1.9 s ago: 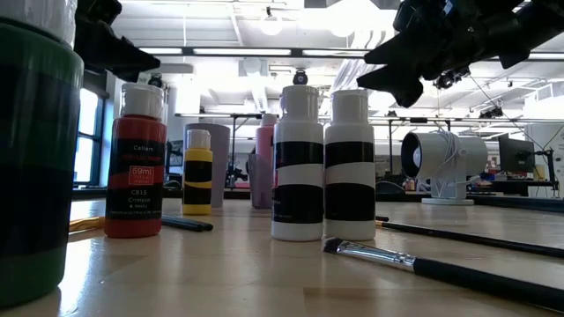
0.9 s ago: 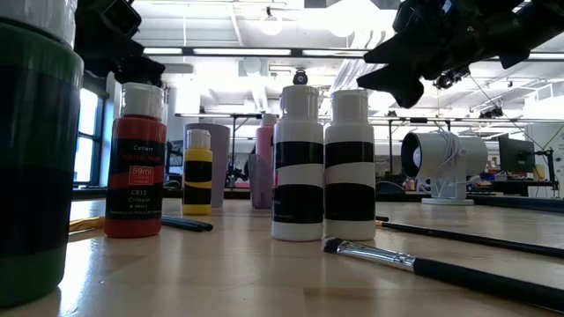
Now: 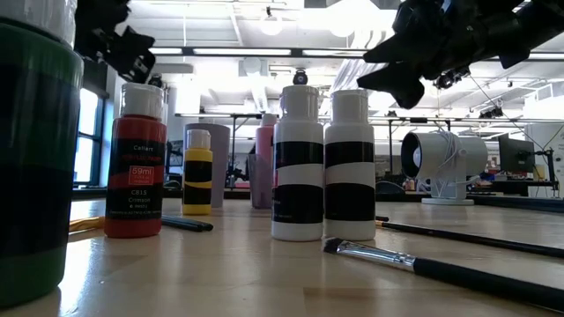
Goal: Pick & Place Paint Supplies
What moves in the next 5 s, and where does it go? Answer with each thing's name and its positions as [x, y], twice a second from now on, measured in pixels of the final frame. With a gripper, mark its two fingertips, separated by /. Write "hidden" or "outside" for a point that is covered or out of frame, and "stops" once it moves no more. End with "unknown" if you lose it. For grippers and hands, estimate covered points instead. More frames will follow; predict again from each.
robot's left gripper: [151, 40]/[124, 15] [148, 40]/[127, 17] [152, 46]/[134, 26] [171, 96]/[157, 90] [170, 114]/[163, 105] [177, 118]/[168, 105] [178, 132]/[175, 125] [196, 144]/[195, 134] [201, 155]/[198, 144] [204, 151]/[201, 139] [205, 150]/[203, 139]

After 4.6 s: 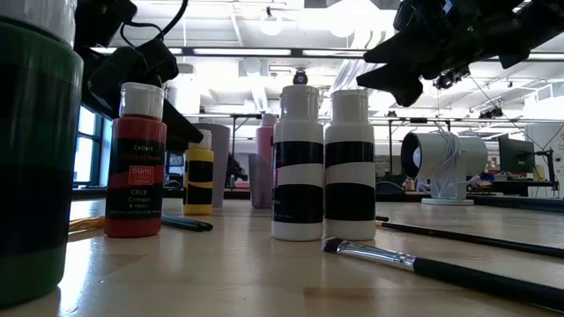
yellow paint bottle: [198, 173] [199, 173] [199, 173] [205, 163] [213, 150] [221, 137] [252, 109] [271, 92] hidden hidden hidden
robot's left gripper: [204, 151]/[201, 140] [205, 150]/[203, 139] [204, 148]/[203, 142] [204, 148]/[203, 143] [205, 146]/[204, 141] [226, 113]/[225, 105] [257, 77]/[261, 72] [278, 83]/[282, 75] [304, 111]/[310, 105] [306, 117]/[312, 111] [311, 130]/[318, 125]
robot's right gripper: [363, 60]/[355, 81] [363, 60]/[355, 81] [363, 60]/[355, 81] [363, 60]/[355, 81] [363, 60]/[355, 81] [363, 61]/[356, 82] [378, 60]/[372, 79] [380, 58]/[373, 77] [386, 81]/[381, 97] [390, 77]/[385, 88] [392, 76]/[388, 84]

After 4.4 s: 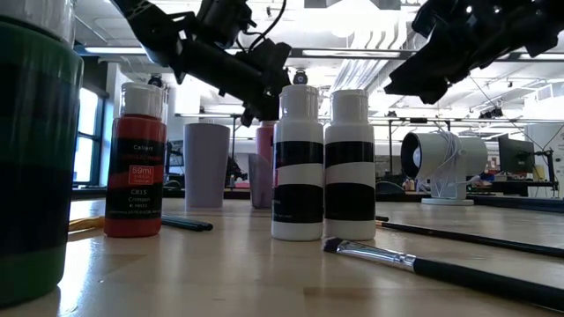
robot's left gripper: [306, 117]/[312, 111] [310, 130]/[316, 125] [308, 133]/[315, 130] [304, 128]/[312, 125] [317, 141]/[326, 139] [315, 150]/[324, 148] [318, 149]/[328, 147] [317, 150]/[328, 148] [319, 151]/[333, 149] [317, 147]/[338, 146] [317, 147]/[338, 146]

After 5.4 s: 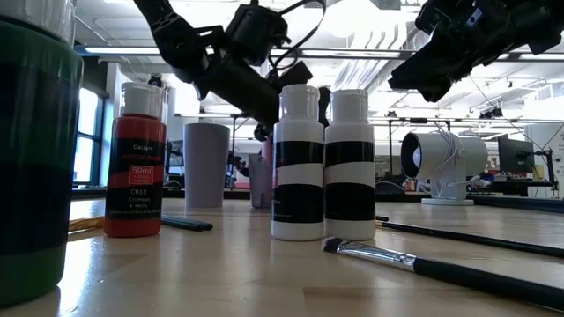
robot's left gripper: [318, 144]/[339, 142] [318, 148]/[338, 146] [306, 104]/[324, 109] [270, 76]/[284, 83] [248, 69]/[263, 68] [202, 62]/[207, 47] [205, 64]/[208, 48] [206, 64]/[206, 46] [183, 47]/[142, 24] [183, 51]/[142, 27] [182, 53]/[141, 28]

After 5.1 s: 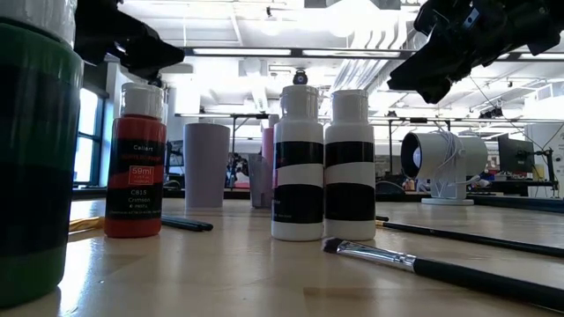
robot's left gripper: [182, 53]/[142, 27] [175, 69]/[134, 42] [136, 43]/[48, 17] [138, 64]/[57, 29] [143, 84]/[50, 62] [155, 82]/[65, 54] [163, 82]/[80, 51] [170, 91]/[88, 63] [175, 94]/[94, 64] [173, 103]/[74, 71] [170, 111]/[72, 78]

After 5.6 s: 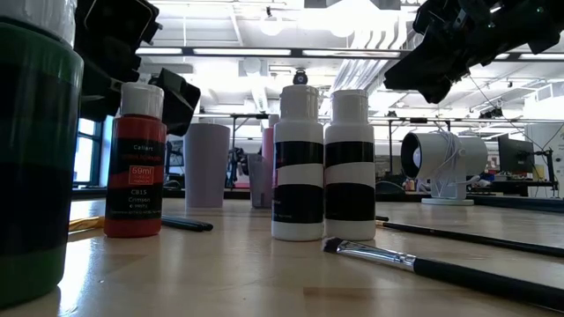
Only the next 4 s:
red paint bottle: [137, 161] [137, 161] [137, 161] [139, 158] [150, 141] [193, 109] [240, 86] [269, 75] hidden
robot's left gripper: [183, 116]/[98, 89] [172, 118]/[116, 102] [166, 116]/[125, 104] [164, 117]/[127, 105] [173, 93]/[138, 78] [212, 75]/[193, 62] [247, 57]/[246, 46] [275, 53]/[281, 46] [292, 93]/[302, 90]

